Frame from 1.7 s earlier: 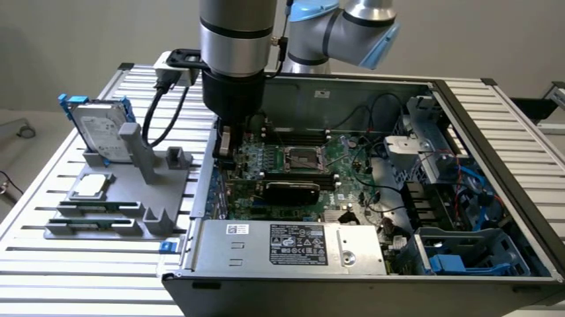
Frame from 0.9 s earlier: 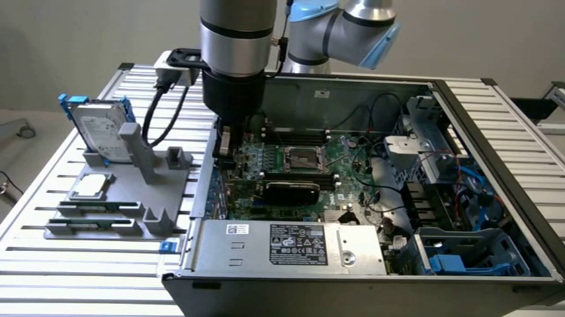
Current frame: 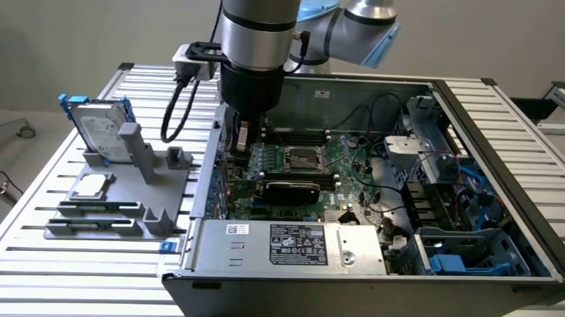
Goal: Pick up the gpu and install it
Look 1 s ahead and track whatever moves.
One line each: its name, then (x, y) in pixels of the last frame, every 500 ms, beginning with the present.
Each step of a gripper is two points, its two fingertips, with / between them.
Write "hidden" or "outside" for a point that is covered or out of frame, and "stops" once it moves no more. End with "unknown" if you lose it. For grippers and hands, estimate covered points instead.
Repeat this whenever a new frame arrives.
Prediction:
gripper: (243, 163)/(243, 163) (256, 163)/(256, 164) (259, 163)/(259, 163)

